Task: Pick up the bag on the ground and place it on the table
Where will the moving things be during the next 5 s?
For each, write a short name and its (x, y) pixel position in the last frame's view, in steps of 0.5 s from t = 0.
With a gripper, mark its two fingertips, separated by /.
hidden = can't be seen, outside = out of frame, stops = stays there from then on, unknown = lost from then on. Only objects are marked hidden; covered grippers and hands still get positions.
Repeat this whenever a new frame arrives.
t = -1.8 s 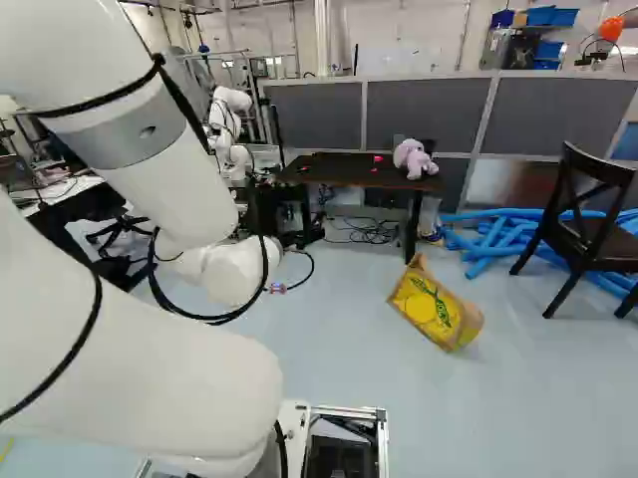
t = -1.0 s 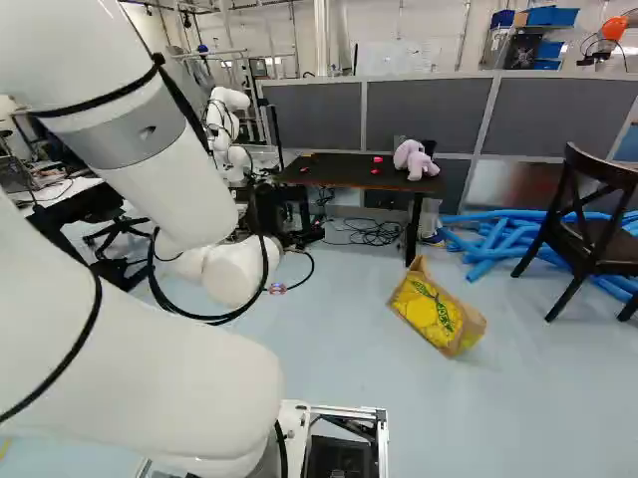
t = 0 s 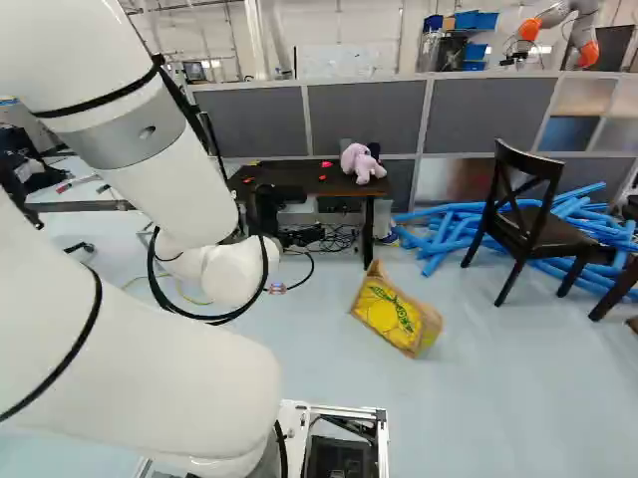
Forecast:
brown tote bag with yellow lemon print: (396, 314) (372, 321) (349, 328) (334, 339) (332, 352) stops
black two-finger gripper: (265, 230)/(322, 230) (265, 230)/(322, 230) (265, 230)/(322, 230) (265, 230)/(322, 230) (266, 229)/(323, 229) (267, 227)/(324, 227) (271, 231)/(327, 231) (277, 245)/(330, 244) (283, 261)/(333, 258) (288, 274)/(337, 270) (294, 287)/(340, 279)

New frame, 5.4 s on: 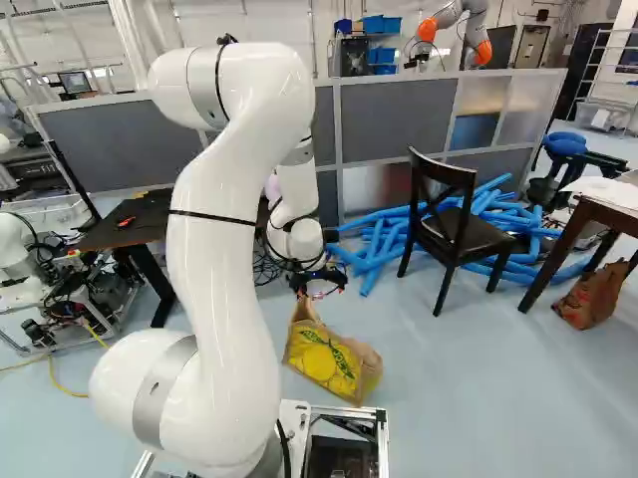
black two-finger gripper: (298, 297)/(343, 287) (298, 308)/(342, 291) (297, 318)/(341, 295) (300, 329)/(339, 300) (305, 338)/(336, 305) (307, 343)/(334, 309) (309, 348)/(334, 315) (311, 352)/(334, 320) (313, 355)/(334, 325) (317, 353)/(332, 332) (324, 348)/(329, 340)

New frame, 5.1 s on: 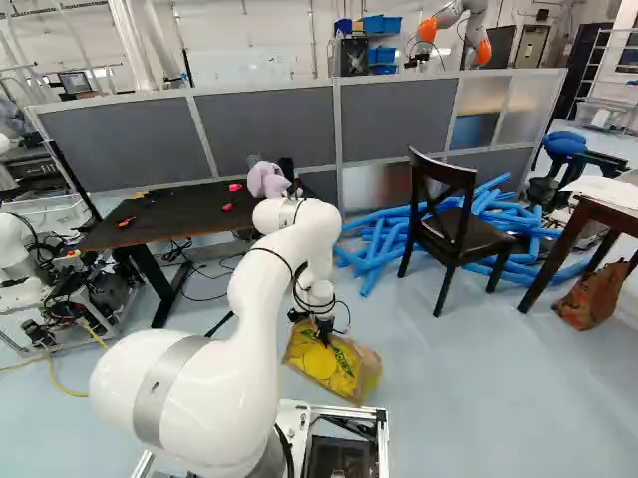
brown tote bag with yellow lemon print: (332, 358) (331, 357) (328, 355) (321, 354) (314, 354) (310, 352) (307, 351) (306, 349) (304, 346) (303, 343) (301, 339)
black two-finger gripper: (325, 347)/(328, 342) (325, 344)/(327, 340) (321, 341)/(323, 337) (314, 339)/(317, 335) (307, 339)/(310, 335) (303, 339)/(306, 335) (299, 338)/(302, 334) (297, 334)/(300, 330) (295, 330)/(298, 326) (294, 326)/(297, 322) (292, 322)/(295, 318)

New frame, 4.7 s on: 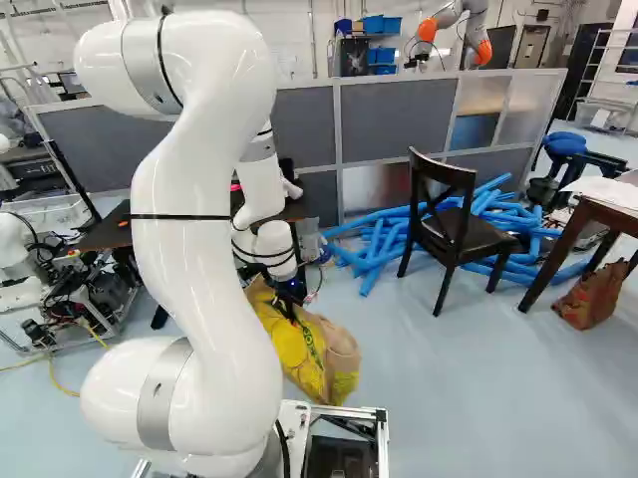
brown tote bag with yellow lemon print: (302, 342) (301, 338) (300, 334) (299, 329) (300, 324) (301, 317) (302, 310) (301, 301) (299, 291) (297, 280) (294, 267)
black two-finger gripper: (293, 325)/(296, 321) (292, 320)/(295, 316) (291, 315)/(294, 311) (290, 310)/(293, 306) (290, 303)/(293, 299) (291, 296)/(294, 292) (292, 289)/(295, 285) (290, 279)/(293, 275) (288, 268)/(291, 264) (285, 257)/(288, 253) (282, 245)/(286, 241)

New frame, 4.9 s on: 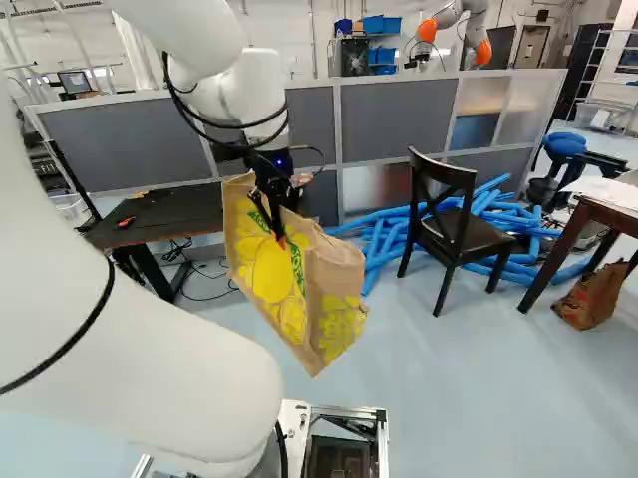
brown tote bag with yellow lemon print: (294, 271) (293, 254) (297, 235) (298, 230) stops
black two-finger gripper: (282, 248)/(286, 244) (280, 231)/(284, 227) (284, 214)/(288, 210) stops

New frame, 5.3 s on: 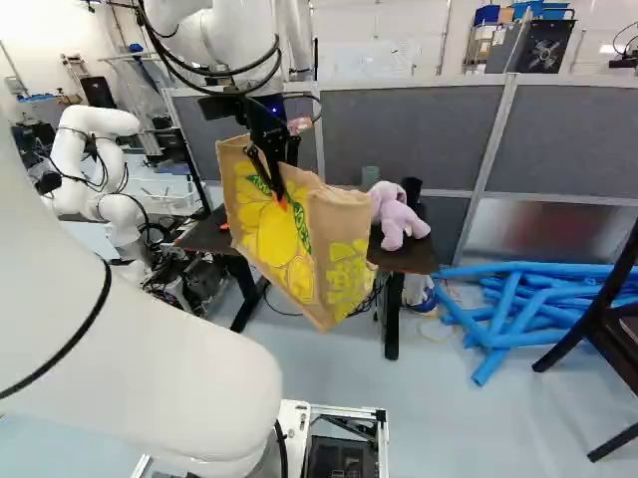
brown tote bag with yellow lemon print: (296, 230) (301, 228) (298, 230) (298, 230) (298, 223) (292, 216) (289, 214) (291, 211) (293, 207) (287, 204) (282, 201)
black two-finger gripper: (284, 210)/(288, 206) (285, 210)/(289, 206) (284, 210)/(288, 206) (284, 209)/(288, 205) (286, 205)/(290, 201) (282, 200)/(286, 196) (278, 197)/(282, 193) (281, 193)/(285, 189) (284, 188)/(288, 185) (281, 182)/(285, 180) (277, 176)/(282, 175)

